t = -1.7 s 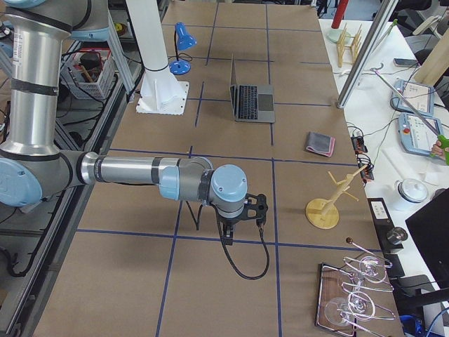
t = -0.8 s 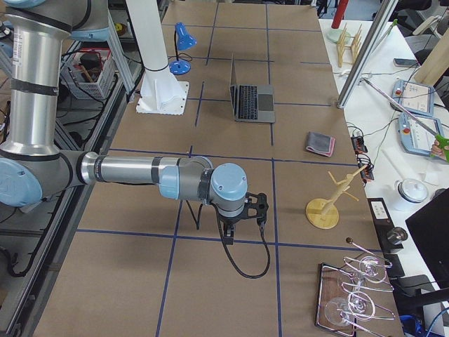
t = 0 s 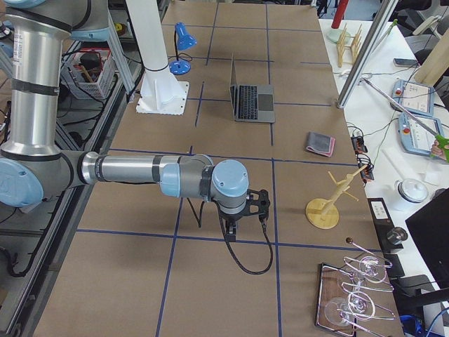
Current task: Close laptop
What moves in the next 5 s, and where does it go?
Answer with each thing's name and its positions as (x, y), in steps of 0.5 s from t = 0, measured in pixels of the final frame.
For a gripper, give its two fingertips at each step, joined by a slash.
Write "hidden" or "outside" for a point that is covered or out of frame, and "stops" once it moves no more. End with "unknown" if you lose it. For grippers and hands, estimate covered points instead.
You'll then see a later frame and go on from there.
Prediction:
robot's left gripper: outside outside outside/(248, 1) (235, 13)/(237, 15) (220, 33)/(220, 33) (211, 43)/(211, 43) (210, 61)/(210, 61) (217, 68)/(217, 68) (232, 69)/(232, 69) (246, 69)/(246, 69) (253, 73)/(253, 73)
robot's right gripper: (233, 209)/(232, 235) (236, 200)/(236, 226) (238, 179)/(239, 204) (240, 128)/(238, 150) (232, 106)/(230, 115) (218, 94)/(218, 94) (213, 93)/(213, 93) (219, 91)/(219, 91) (231, 90)/(231, 90) (246, 86)/(246, 86) (259, 94)/(259, 94)

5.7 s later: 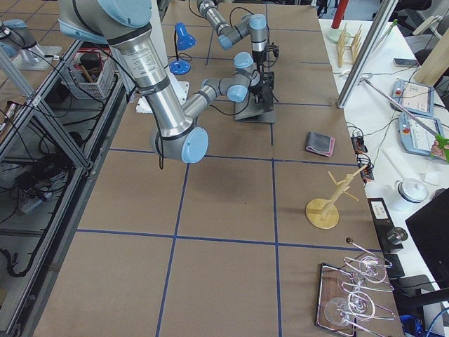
robot's left gripper: (262, 83)/(262, 83) (265, 88)/(265, 88) (266, 90)/(266, 90) (269, 83)/(269, 84) (266, 57)/(268, 63) (263, 24)/(263, 32) outside/(256, 5) outside stops
robot's right gripper: (263, 101)/(263, 101) (266, 104)/(266, 104) (272, 98)/(272, 98) (276, 91)/(275, 97) (272, 96)/(272, 111) (258, 132)/(264, 147) (247, 176)/(254, 196) (239, 195)/(245, 219) (233, 220)/(234, 246) (231, 228)/(231, 255) (232, 227)/(231, 254)

